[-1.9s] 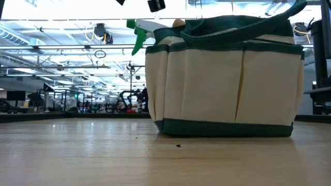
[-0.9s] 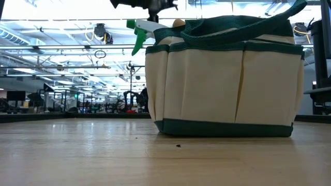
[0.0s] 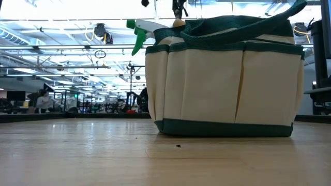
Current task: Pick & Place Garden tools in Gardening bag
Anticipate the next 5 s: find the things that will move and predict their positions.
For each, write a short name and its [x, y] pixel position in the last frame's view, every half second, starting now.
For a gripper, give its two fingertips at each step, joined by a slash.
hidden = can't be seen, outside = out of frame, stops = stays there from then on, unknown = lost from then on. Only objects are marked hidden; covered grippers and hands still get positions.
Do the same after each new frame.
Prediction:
green-handled pruning shears: [179, 0] [178, 0] [183, 0] [183, 0] [183, 0] [183, 0] [184, 0] [185, 0] [188, 0] hidden hidden

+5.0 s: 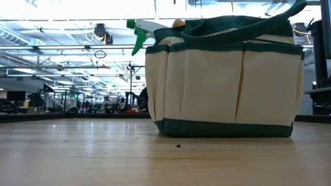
green-handled pruning shears: hidden hidden [233, 0] [227, 11] [231, 21] [232, 33] [233, 34] [227, 33] stops
robot's left gripper: outside outside outside [124, 3]/outside [101, 1]/outside [87, 16]/outside [86, 20]/outside [85, 22]/[78, 2] [85, 23]/[77, 3] [85, 22]/[77, 3] [88, 9]/outside
robot's right gripper: outside outside outside [217, 5]/[217, 12] [217, 25]/[218, 30] [230, 44]/[230, 49] [232, 44]/[231, 53] [230, 9]/[228, 22] outside outside outside

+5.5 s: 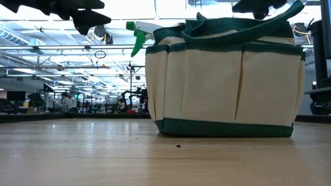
robot's left gripper: [111, 19]/[104, 5] [98, 21]/[90, 8] [93, 30]/[85, 17] [91, 41]/[83, 29] [90, 54]/[82, 44] [91, 61]/[85, 51] stops
robot's right gripper: [234, 8]/[233, 8] [256, 5]/[255, 6] [275, 15]/[274, 15] [273, 29]/[273, 29] [272, 47]/[272, 47] [272, 50]/[271, 50] stops

